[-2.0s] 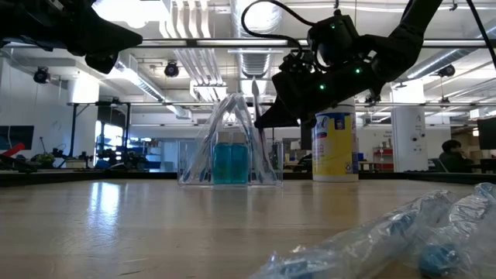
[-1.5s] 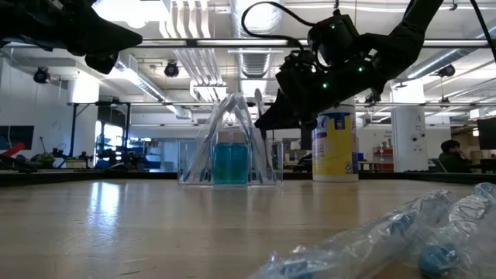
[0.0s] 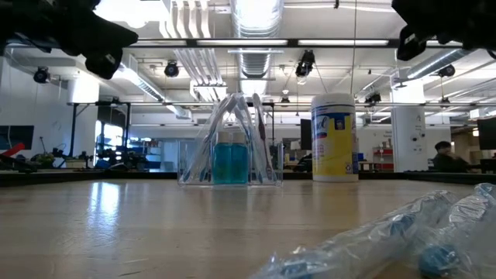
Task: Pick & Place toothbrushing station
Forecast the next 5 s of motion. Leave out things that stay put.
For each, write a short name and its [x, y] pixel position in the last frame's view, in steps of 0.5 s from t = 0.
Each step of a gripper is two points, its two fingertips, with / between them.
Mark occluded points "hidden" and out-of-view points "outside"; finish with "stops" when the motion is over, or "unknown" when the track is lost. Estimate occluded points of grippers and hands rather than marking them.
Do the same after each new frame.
wrapped blue and white toothbrush: [363, 241] [363, 241] [363, 241] [363, 241] [353, 240] [305, 233] [257, 226] [238, 229] [226, 233] [230, 207] [235, 87]
robot's left gripper: [135, 31]/[135, 30] [159, 9]/[159, 9] outside [392, 47]/[424, 12] [417, 147]/[493, 130] [338, 194]/[382, 202] [317, 165]/[353, 173] [285, 168]/[314, 175] [273, 212]/[298, 228] [284, 217]/[285, 219] [290, 88]/[290, 88]
robot's right gripper: [393, 2]/[393, 2] [390, 26]/[390, 26] [390, 26]/[390, 26] [389, 40]/[389, 40] stops

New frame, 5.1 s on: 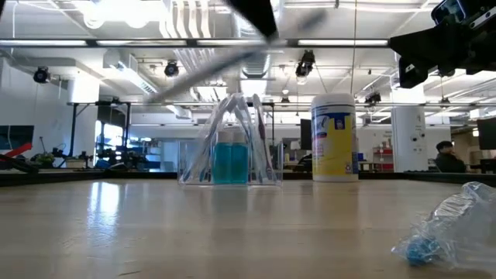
wrapped blue and white toothbrush: [236, 58] [155, 21] [120, 35] [106, 37] [92, 6] hidden [206, 39] [201, 68] [201, 108] [203, 127] [204, 135]
robot's left gripper: [277, 46]/[277, 46] outside outside [111, 3]/[111, 3] outside outside outside [201, 47]/[201, 47] [205, 81]/[205, 81] [211, 107]/[211, 107] [211, 118]/[211, 118]
robot's right gripper: [389, 42]/[389, 42] [389, 41]/[389, 42] [390, 49]/[389, 49] [390, 44]/[389, 44] [386, 32]/[386, 32] [385, 33]/[385, 34] stops

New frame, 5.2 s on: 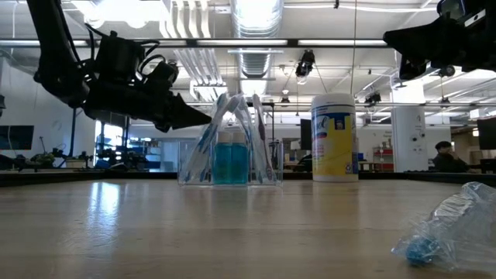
wrapped blue and white toothbrush: [454, 229] [454, 229] [454, 229] [454, 229] [454, 229] [454, 229] [453, 228] [442, 221] [395, 209] [314, 198] [301, 195]
robot's left gripper: [211, 118]/[211, 118] [209, 105]/[210, 101] [197, 50]/[197, 41] outside outside [411, 62]/[417, 48] [436, 188]/[474, 166] [422, 196]/[461, 185] [418, 203]/[420, 203] [334, 173]/[334, 173] [332, 149]/[340, 147]

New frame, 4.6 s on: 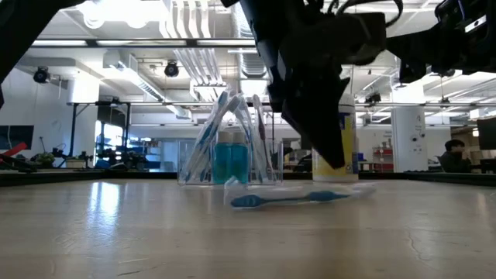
wrapped blue and white toothbrush: [298, 195] [301, 195] [304, 195] [307, 190] [299, 176] [247, 125] [194, 73] [164, 31] [222, 20] [281, 10] [318, 7]
robot's left gripper: [337, 161]/[337, 162] [324, 153]/[335, 151] [300, 195]/[314, 199] [297, 205]/[299, 206] [306, 164]/[306, 164] [248, 19]/[248, 18] [165, 11]/[164, 10] [160, 17]/[159, 16] outside outside outside
robot's right gripper: [384, 43]/[383, 43] [384, 43]/[384, 43] [384, 43]/[384, 43] [384, 43]/[384, 43] [384, 43]/[384, 43] [384, 43]/[384, 43] [390, 30]/[390, 30] [385, 23]/[385, 24] outside/[371, 8] outside outside

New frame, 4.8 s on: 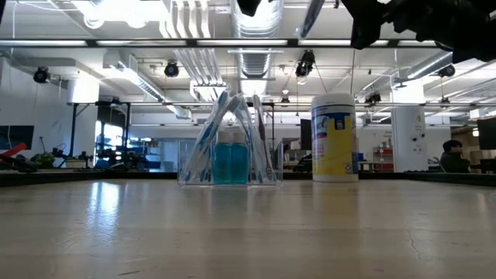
wrapped blue and white toothbrush: [316, 4] [320, 12] [324, 19] [332, 14] [356, 22] [383, 31] [407, 18] [412, 29] [403, 49] [398, 63] [387, 67]
robot's left gripper: outside outside outside outside [289, 6]/outside [207, 13]/[207, 13] [143, 11]/[143, 10] [130, 27]/[130, 26] [130, 22]/[129, 21] [130, 27]/[129, 26] [129, 37]/[128, 36]
robot's right gripper: outside outside outside outside outside [383, 6]/[381, 7] outside outside/[419, 1] [403, 35]/[402, 36] [397, 51]/[396, 52] [395, 60]/[394, 61]

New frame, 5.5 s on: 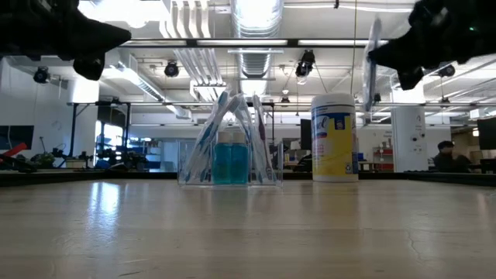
wrapped blue and white toothbrush: [370, 66] [313, 55] [280, 95] [272, 126] [270, 136] [270, 137] [272, 140] stops
robot's left gripper: [130, 39]/[130, 38] [129, 48]/[128, 47] [129, 47]/[128, 46] [129, 48]/[128, 46] [128, 52]/[128, 51] [128, 50]/[128, 49] [128, 50]/[128, 49] [128, 50]/[128, 50] [129, 50]/[129, 50] [131, 35]/[130, 34] [131, 38]/[130, 37]
robot's right gripper: [369, 58]/[369, 59] [308, 43]/[308, 43] [276, 91]/[276, 92] [266, 120]/[266, 120] [265, 133]/[265, 133] [264, 123]/[269, 127] [287, 47]/[288, 56] [370, 22]/[369, 23] [391, 35]/[391, 36] [392, 45]/[391, 46] [392, 39]/[392, 40]

